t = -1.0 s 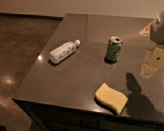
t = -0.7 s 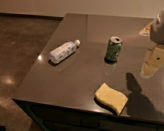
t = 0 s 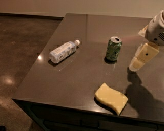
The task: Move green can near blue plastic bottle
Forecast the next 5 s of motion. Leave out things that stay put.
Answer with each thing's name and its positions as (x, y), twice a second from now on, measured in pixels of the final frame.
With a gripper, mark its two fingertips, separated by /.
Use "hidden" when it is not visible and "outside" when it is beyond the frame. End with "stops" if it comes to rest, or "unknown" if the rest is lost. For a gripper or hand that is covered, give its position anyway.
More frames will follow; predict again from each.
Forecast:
green soda can: (114, 49) (114, 49) (114, 49) (114, 49) (114, 49) (113, 49) (111, 49) (105, 48) (95, 48) (86, 48) (82, 49)
robot gripper: (132, 69)/(139, 34) (124, 63)/(137, 34) (117, 57)/(135, 34) (109, 55)/(127, 33) (105, 54)/(122, 33) (104, 53)/(118, 36) (104, 51)/(112, 41) (98, 49)/(105, 41) (88, 48)/(95, 40) (80, 49)/(86, 41) (75, 49)/(81, 41)

